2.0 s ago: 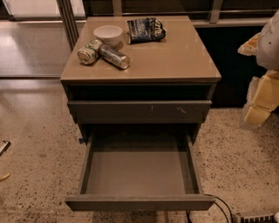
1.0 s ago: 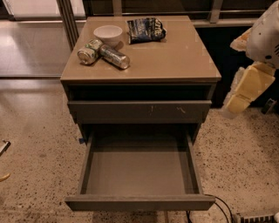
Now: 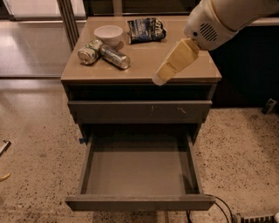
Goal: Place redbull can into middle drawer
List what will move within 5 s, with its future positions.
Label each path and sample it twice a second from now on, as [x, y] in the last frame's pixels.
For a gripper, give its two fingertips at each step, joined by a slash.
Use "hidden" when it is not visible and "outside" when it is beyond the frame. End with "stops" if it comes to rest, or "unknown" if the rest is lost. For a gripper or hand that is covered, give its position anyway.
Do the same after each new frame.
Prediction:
robot gripper: [156, 83]/[157, 78] [148, 80]/[147, 74] [139, 74]/[139, 69] [130, 68]/[131, 63] [120, 62]/[123, 57] [115, 64]/[119, 57] [110, 66]/[114, 57] [105, 68]/[112, 57] [99, 70]/[110, 56] [96, 71]/[108, 56] [100, 71]/[110, 57]

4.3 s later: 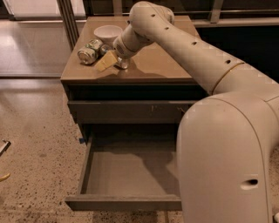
silver and blue Red Bull can: [115, 57] [112, 58] [109, 59] [109, 59] [118, 55] [133, 58] [145, 73] [156, 95] [163, 120] [164, 135] [164, 150]
robot gripper: [95, 71]/[108, 55] [99, 71]/[109, 57] [102, 71]/[110, 59] [107, 70]/[113, 59] [116, 68]/[121, 57] [131, 70]/[136, 60] [146, 84]/[149, 73] [160, 104]/[161, 92] [169, 128]/[169, 116] [167, 143]/[168, 131] [166, 158]/[167, 147]

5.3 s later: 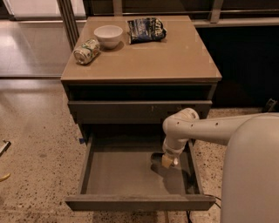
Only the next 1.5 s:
silver and blue Red Bull can: [165, 159] [162, 163] [159, 166] [157, 168]
robot gripper: [165, 168]/[166, 157] [161, 171]/[164, 160] [158, 173]/[162, 164] [155, 175]/[160, 166]

